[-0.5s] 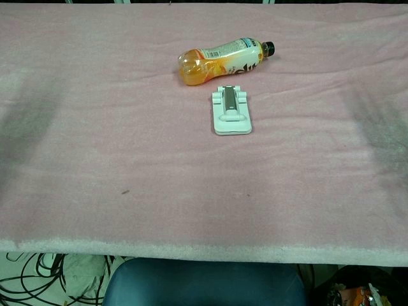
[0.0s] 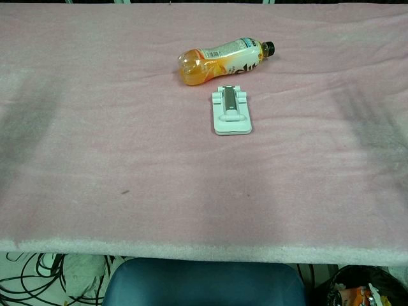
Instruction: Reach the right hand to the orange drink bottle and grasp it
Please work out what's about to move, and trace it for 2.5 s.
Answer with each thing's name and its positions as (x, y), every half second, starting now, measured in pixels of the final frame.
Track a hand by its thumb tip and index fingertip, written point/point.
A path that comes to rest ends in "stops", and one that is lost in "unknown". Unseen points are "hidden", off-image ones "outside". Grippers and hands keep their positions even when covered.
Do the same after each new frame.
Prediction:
orange drink bottle: (224, 61) (224, 61) (224, 61) (224, 61) (221, 57) (217, 50)
right robot hand: outside (283, 75)/(297, 15) (255, 74)/(244, 16) (233, 77)/(206, 30) (224, 78)/(205, 42) (209, 69)/(199, 33)

